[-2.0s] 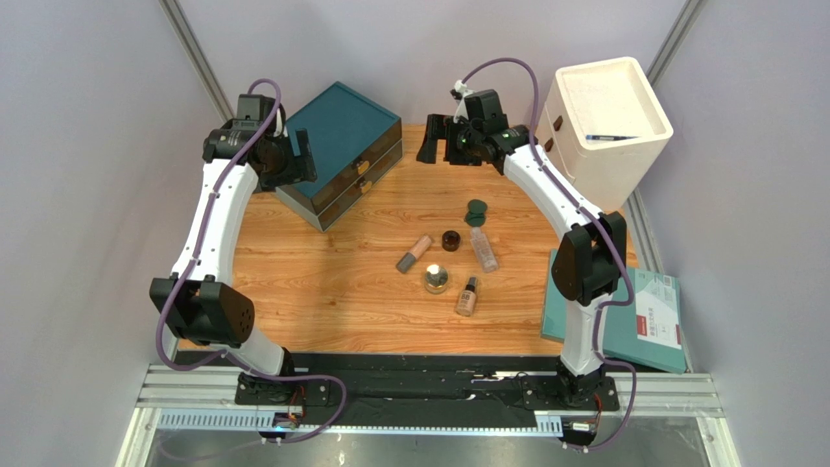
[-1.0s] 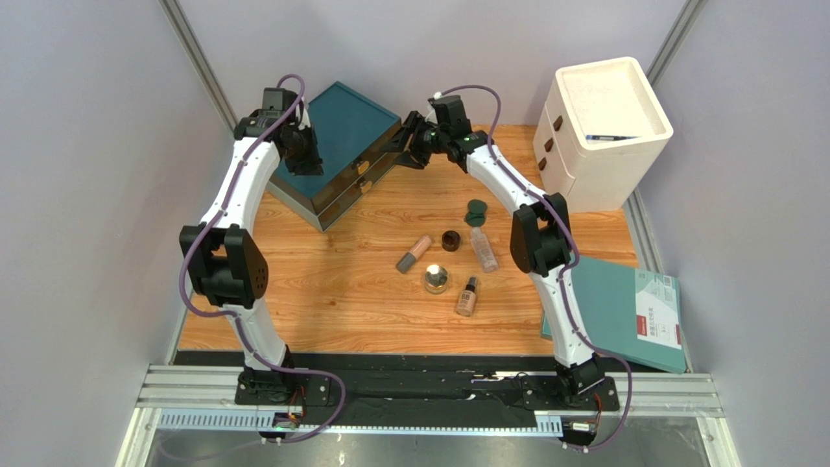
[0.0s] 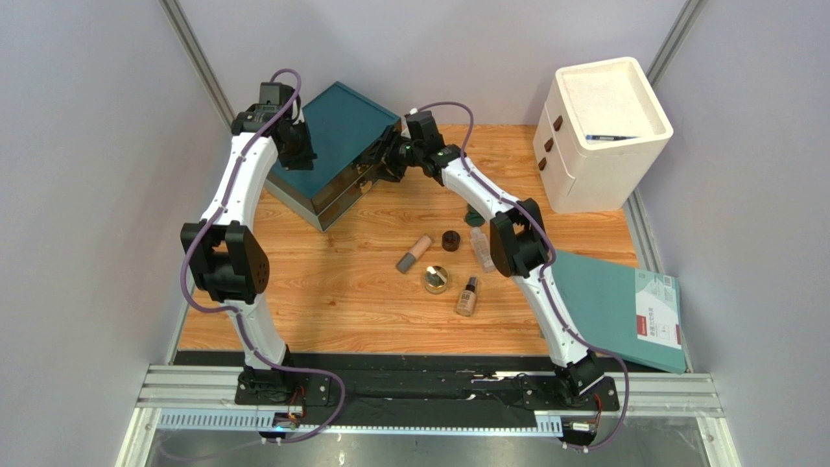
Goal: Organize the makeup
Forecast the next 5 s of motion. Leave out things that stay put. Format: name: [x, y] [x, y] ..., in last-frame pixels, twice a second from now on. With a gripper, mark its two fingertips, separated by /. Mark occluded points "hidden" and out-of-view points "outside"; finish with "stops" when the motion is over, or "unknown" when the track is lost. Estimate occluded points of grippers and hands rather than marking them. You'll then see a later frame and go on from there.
upper clear drawer: [341, 156] [341, 156] [342, 156] [353, 164] [363, 172] [371, 178] stops
robot's right gripper: [359, 162]/[370, 174] [363, 163]/[373, 173] [368, 166]/[371, 168] [389, 179]/[392, 180] [394, 185]/[413, 192] [407, 188]/[434, 190] [405, 193]/[430, 194] [403, 193]/[426, 193] [440, 233]/[470, 229] [468, 242]/[496, 238] [487, 249]/[492, 249]

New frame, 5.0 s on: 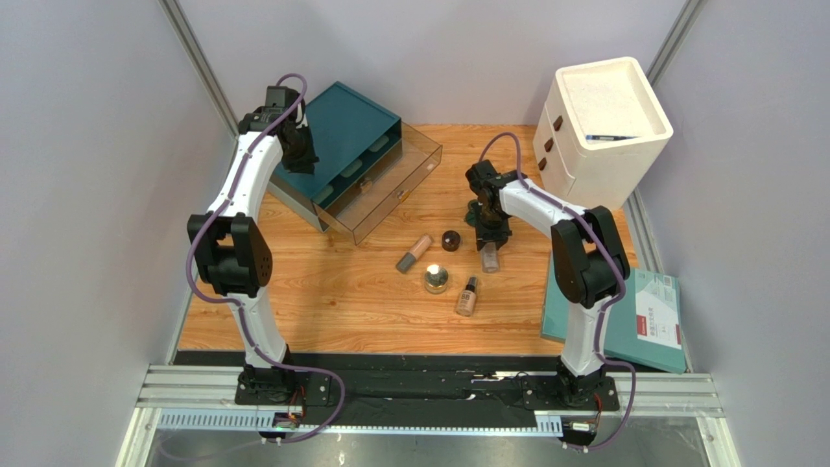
clear plastic bottle: [489, 249] [454, 171] [394, 139] [366, 189] [343, 208] [337, 214] stops
foundation bottle with black cap: [467, 297] [467, 297] [467, 297] [467, 297] [467, 297] [467, 297] [467, 297] [457, 268] [413, 179] [380, 171] [366, 217]
robot's right gripper: [486, 248]/[493, 248] [448, 169]/[458, 170] [388, 136]/[396, 139] [371, 153]/[395, 162] [427, 185]/[458, 190] [455, 277]/[488, 283] [455, 299]/[480, 305] [459, 280]/[470, 282] [403, 176]/[412, 179] [370, 164]/[380, 172] [368, 159]/[387, 173]

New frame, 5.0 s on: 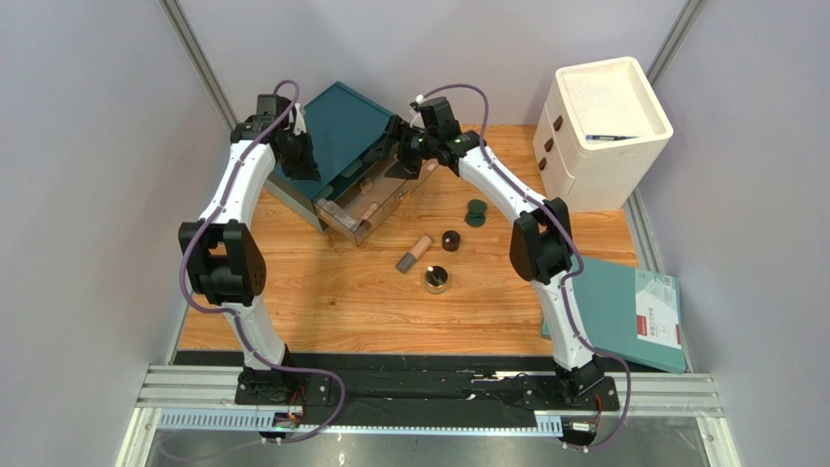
peach tube with gray cap: [414, 254] [414, 254] [414, 254] [414, 254] [415, 254] [423, 230] [393, 175] [378, 179] [372, 183] [394, 187] [389, 187]
robot's right gripper: [366, 159]/[386, 172] [409, 181]/[431, 195] [418, 230]/[439, 242] [409, 233]/[430, 246] [418, 248]/[422, 250] [426, 220]/[433, 222] [394, 159]/[399, 162] [375, 156]/[391, 169] [395, 165]/[395, 165] [412, 202]/[412, 202] [400, 196]/[400, 197]

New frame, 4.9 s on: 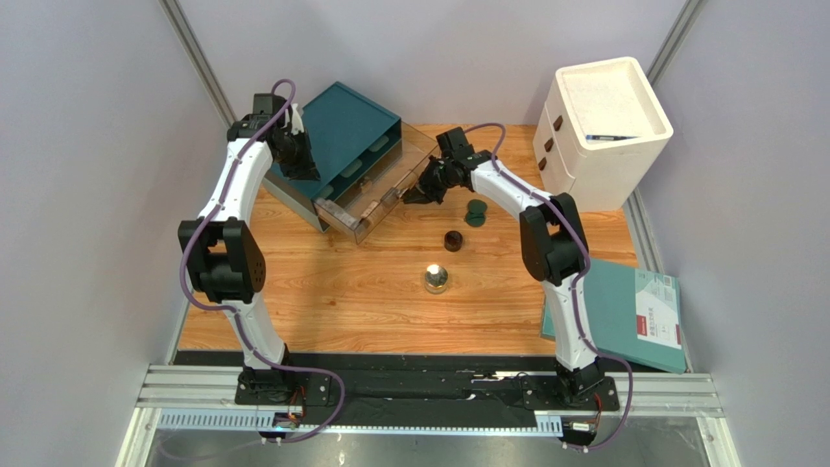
upper clear drawer: [373, 179] [348, 161] [340, 156] stops
lower clear drawer: [341, 171] [341, 171] [341, 171] [341, 171] [341, 171] [341, 171] [348, 176] [370, 192] [379, 198] stops
clear plastic bottle: [337, 214] [314, 197] hidden hidden hidden hidden hidden hidden hidden hidden hidden
foundation bottle with black cap: [366, 214] [339, 195] [332, 190] stops
peach tube with gray cap: [394, 192] [370, 172] [362, 165] stops
robot's right gripper: [403, 200]/[403, 200] [373, 182]/[373, 182] [354, 182]/[354, 182] [363, 187]/[370, 198] [363, 179]/[370, 190] [364, 184]/[371, 196] [375, 192]/[381, 199] [397, 210]/[407, 216] [417, 209]/[438, 215] [440, 237]/[463, 238] [447, 245]/[462, 246]

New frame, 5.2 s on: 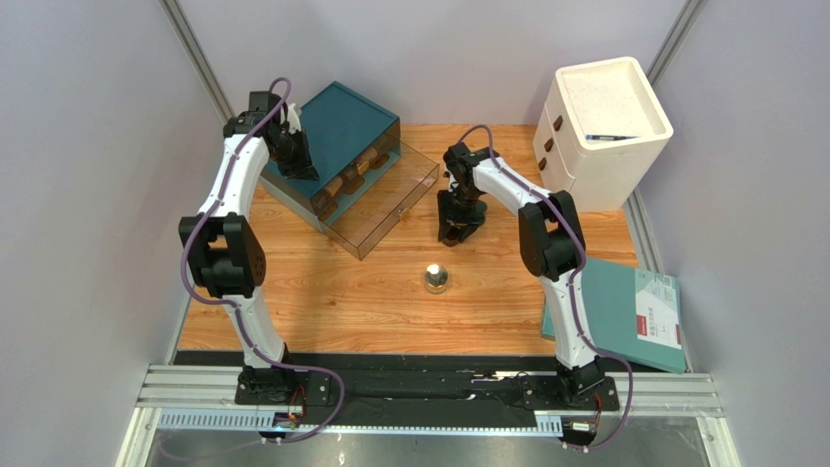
small dark brown jar: [450, 236] [405, 175] [387, 181] [378, 197] [388, 196] [391, 195] [391, 195] [392, 195] [392, 195] hidden hidden
round jar with gold lid: [437, 279] [437, 279] [437, 279] [437, 279] [437, 279] [437, 279] [439, 280] [415, 250] [377, 206] [370, 209] [369, 219]
robot's right gripper: [444, 240]/[458, 241] [396, 178]/[407, 184] [380, 186]/[391, 194] [380, 180]/[399, 191] [413, 214]/[441, 214] [415, 272]/[445, 261] [433, 287]/[447, 280] [413, 250]/[429, 243] [366, 202]/[382, 201] [361, 213]/[378, 214] [357, 205]/[381, 206]

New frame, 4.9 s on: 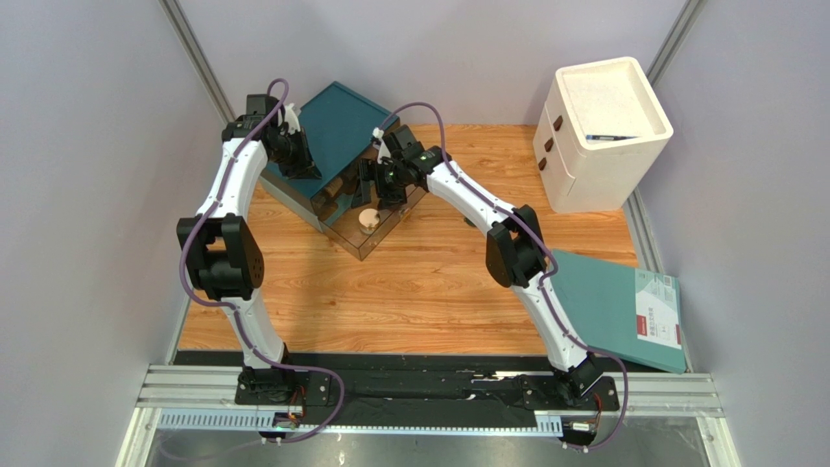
dark green round puff: hidden [477, 208] [477, 208] [477, 207] [475, 200] [469, 178] [409, 158] [370, 176] [361, 182] stops
robot's right gripper: [354, 207]/[378, 208] [415, 176]/[442, 181] [452, 204]/[479, 207] [465, 210]/[488, 211] [473, 208]/[473, 208] [467, 188]/[467, 188] [404, 153]/[406, 153] [396, 179]/[418, 183] [444, 199]/[467, 201] [459, 220]/[480, 221] [473, 221]/[474, 221]

